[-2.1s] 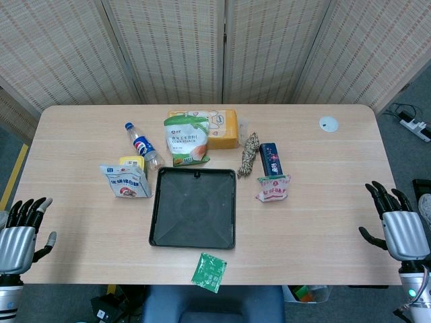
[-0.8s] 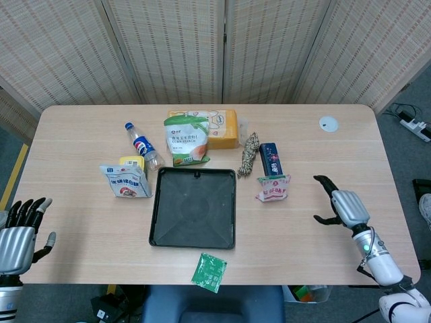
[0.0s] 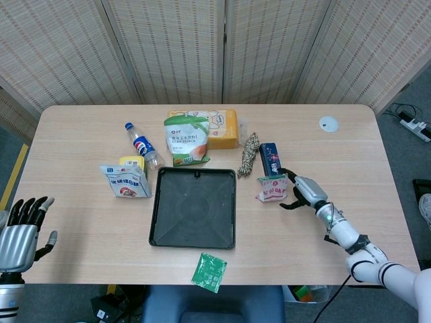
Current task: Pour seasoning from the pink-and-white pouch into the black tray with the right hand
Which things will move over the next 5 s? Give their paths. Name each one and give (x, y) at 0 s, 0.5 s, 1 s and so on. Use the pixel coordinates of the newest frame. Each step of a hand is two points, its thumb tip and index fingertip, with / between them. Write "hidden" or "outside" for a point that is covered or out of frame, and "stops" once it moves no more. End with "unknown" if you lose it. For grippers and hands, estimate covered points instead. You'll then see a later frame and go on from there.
pink-and-white seasoning pouch: (273, 188) (267, 191) (267, 192) (259, 190) (245, 192) (243, 196) stops
right robot hand: (281, 205)/(279, 170) (271, 202)/(267, 178) (266, 192)/(272, 179) (257, 189)/(264, 181) (245, 195)/(247, 182) (243, 206)/(244, 185) (249, 214)/(246, 186) (259, 219)/(249, 184) (266, 216)/(253, 181) (258, 215)/(244, 182) (251, 213)/(240, 186)

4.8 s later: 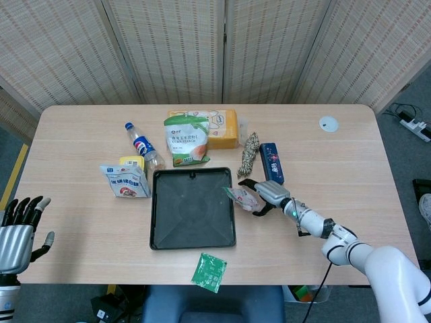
pink-and-white seasoning pouch: (243, 199) (244, 199) (247, 199) (246, 191) (228, 183) (215, 189) (216, 187) (217, 183) (221, 180) (223, 182) (226, 187)
left robot hand: (52, 233)/(49, 199) (51, 234)/(48, 200) (48, 236)/(45, 201) (46, 236)/(42, 202) (43, 237)/(38, 203) (42, 237)/(37, 204) (43, 238)/(39, 203) (42, 238)/(37, 204) (41, 239)/(35, 205) (41, 238)/(36, 204) (44, 237)/(39, 202)
right robot hand: (253, 213)/(239, 184) (247, 212)/(240, 189) (249, 212)/(244, 188) (250, 202)/(240, 177) (234, 190)/(224, 168) (225, 189)/(211, 169) (228, 183)/(215, 169) (229, 181)/(215, 170) (232, 182)/(218, 171) (235, 184)/(224, 168) (233, 190)/(225, 170)

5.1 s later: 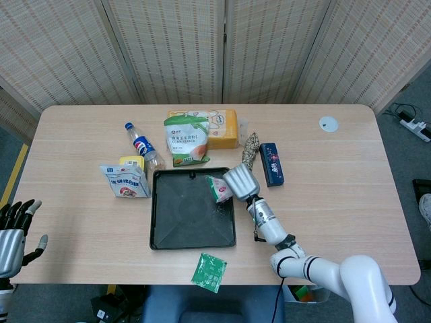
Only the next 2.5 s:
pink-and-white seasoning pouch: (226, 188) (245, 186) (248, 189) (243, 192) stops
left robot hand: (45, 236)/(40, 202) (51, 236)/(46, 201) (53, 236)/(49, 201) (53, 235)/(50, 200) (55, 234)/(51, 198) (56, 232)/(53, 196)
right robot hand: (233, 192)/(226, 171) (243, 196)/(244, 171) (246, 200)/(248, 176) (245, 203)/(242, 175) (254, 204)/(252, 167) (277, 207)/(272, 168)

